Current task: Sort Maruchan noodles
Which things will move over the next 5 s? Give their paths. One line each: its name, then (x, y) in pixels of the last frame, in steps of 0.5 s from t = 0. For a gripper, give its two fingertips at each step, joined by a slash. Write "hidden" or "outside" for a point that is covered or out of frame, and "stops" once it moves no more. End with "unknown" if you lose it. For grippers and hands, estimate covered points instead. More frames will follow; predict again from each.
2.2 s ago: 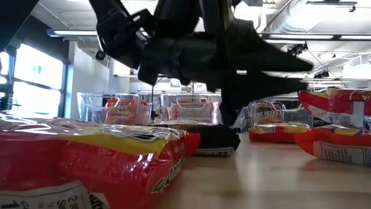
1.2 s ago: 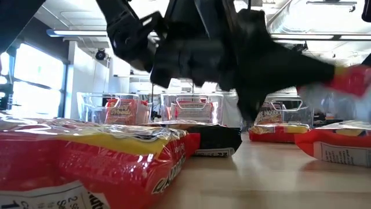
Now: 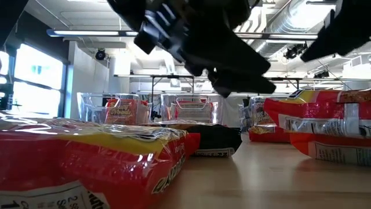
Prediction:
red beef ramen packet: (329, 113) (329, 114) (341, 108) (348, 83) (336, 75) (324, 69) (315, 75) (310, 79) (299, 81) (284, 77) (291, 77)
orange spicy chicken noodle packet: (340, 146) (339, 146) (345, 146) (356, 141) (342, 140) (329, 140) (326, 139) stops
robot's left gripper: (274, 91)/(268, 72) (279, 119)/(279, 118) (295, 110)/(295, 110) (310, 63)/(310, 63) (306, 36)/(306, 36) (291, 26)/(291, 26) (290, 28)/(290, 28) (286, 34)/(286, 34) (286, 34)/(286, 34) (289, 25)/(289, 25) (291, 19)/(291, 19)
robot's right gripper: (304, 58)/(304, 58) (299, 24)/(299, 24) (312, 9)/(305, 20) (358, 14)/(335, 42) (361, 17)/(346, 40) (331, 12)/(327, 33) (304, 50)/(311, 60) (293, 55)/(305, 63) (302, 70)/(311, 71) (298, 62)/(301, 62) (281, 55)/(287, 57)

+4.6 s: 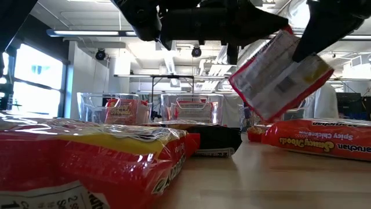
red beef ramen packet: (281, 75) (294, 77) (294, 74) (288, 64) (269, 57) (241, 53) (215, 50) (193, 52) (171, 53) (171, 75) (185, 86)
robot's left gripper: (289, 22)/(289, 22) (291, 18)/(291, 18) (292, 14)/(292, 14) outside (222, 39)/(220, 32) (218, 28)/(215, 21) (202, 45)/(198, 42) (187, 49)/(183, 47) (168, 53)/(167, 53) (166, 76)/(165, 76) (186, 88)/(185, 89)
robot's right gripper: (295, 61)/(298, 62) (282, 51)/(288, 53) (289, 69)/(294, 68) (288, 55)/(289, 55) (274, 34)/(275, 34) (247, 43)/(248, 42) (215, 37)/(216, 36) (191, 32)/(193, 32) (189, 46)/(194, 43) (207, 73)/(208, 72) (223, 78)/(223, 78)

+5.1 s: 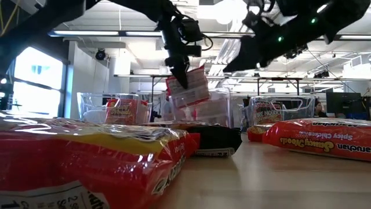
red beef ramen packet: (188, 87) (198, 87) (206, 85) (212, 81) (218, 77) (213, 85) (205, 96) (198, 102) (194, 103) (190, 104) (187, 107)
clear plastic bin with red packets: (197, 111) (208, 113) (216, 114) (222, 114) (228, 114) (219, 114) (207, 114) (197, 114) (192, 114) (188, 113) (184, 113)
clear plastic bin with black packets: (278, 116) (286, 116) (293, 116) (299, 116) (304, 116) stops
robot's left gripper: (185, 89)/(185, 89) (196, 88)/(195, 89) (206, 87)/(205, 87) (211, 87)/(210, 87) (215, 80)/(214, 81) (216, 94)/(216, 94) (201, 100)/(201, 100) (199, 100)/(199, 101) (197, 96)/(196, 96) (192, 98)/(191, 99) (184, 108)/(183, 109)
robot's right gripper: (223, 70)/(223, 70) (233, 54)/(233, 54) (233, 56)/(233, 56) (233, 56)/(233, 56) (233, 56)/(233, 56) (232, 56)/(232, 56) (236, 63)/(236, 63) (245, 91)/(245, 91) (235, 112)/(235, 112) (217, 116)/(217, 116) (215, 114)/(215, 114)

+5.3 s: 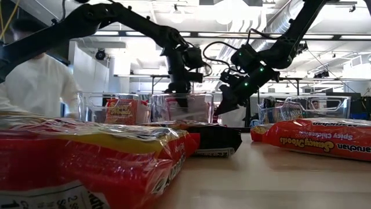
clear plastic bin with black packets: (305, 116) (305, 116) (305, 116) (305, 116) (305, 116) (301, 116) (294, 116) (277, 116) (271, 116) (270, 116) (261, 116)
robot's left gripper: (186, 111)/(185, 111) (190, 108)/(189, 110) (186, 102)/(186, 103) (193, 87)/(193, 87) (185, 60)/(185, 60) (172, 48)/(173, 48) (174, 49)/(174, 48) (174, 49)/(174, 48) (174, 50)/(174, 50) stops
robot's right gripper: (214, 114)/(214, 114) (212, 111)/(212, 111) (212, 111)/(212, 111) (213, 99)/(213, 99) (266, 90)/(266, 90) (278, 112)/(278, 112) (258, 118)/(258, 118) (244, 114)/(244, 114) (284, 93)/(284, 93) (298, 110)/(298, 110) (277, 109)/(277, 109)

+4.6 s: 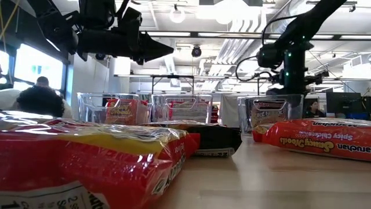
clear plastic bin with black packets: (270, 116) (259, 116) stops
robot's left gripper: (174, 51)/(174, 51) (174, 52)/(174, 52) (174, 54)/(174, 53) (176, 50)/(176, 50) (199, 74)/(198, 73) (183, 126)/(182, 126) (109, 118)/(108, 119) (82, 113)/(82, 113) (102, 124)/(101, 125) (96, 122)/(96, 122) (102, 109)/(102, 110)
robot's right gripper: (293, 111)/(293, 111) (275, 109)/(275, 109) (264, 94)/(264, 94) (251, 80)/(251, 80) (251, 77)/(251, 77) (251, 75)/(251, 75) (248, 68)/(248, 68) (248, 67)/(248, 67) (248, 66)/(248, 66) (247, 63)/(247, 63) (246, 61)/(246, 61)

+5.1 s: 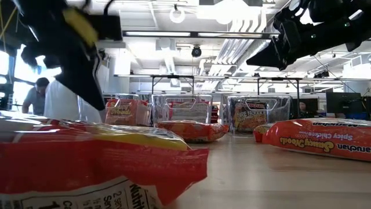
red beef ramen packet: (90, 167) (90, 167) (92, 155) (101, 144) (106, 144) (115, 143) (115, 143) (114, 142) (110, 140) (116, 113) (128, 91)
robot's left gripper: (102, 109)/(102, 109) (118, 57)/(116, 56) (121, 127)/(120, 127) (66, 91)/(64, 90) (53, 122)/(51, 122) (106, 73)/(91, 64) (116, 70)/(77, 69) (116, 134)/(69, 166) (121, 142)/(114, 149) (135, 69)/(134, 69) (149, 37)/(149, 37)
robot's right gripper: (246, 61)/(246, 61) (246, 60)/(246, 60) (246, 60)/(246, 60) (246, 62)/(246, 62) (246, 61)/(246, 61) (246, 62)/(246, 62) (247, 63)/(247, 63) (247, 65)/(247, 65) (248, 65)/(248, 65) (270, 49)/(259, 56) (240, 36)/(219, 45)

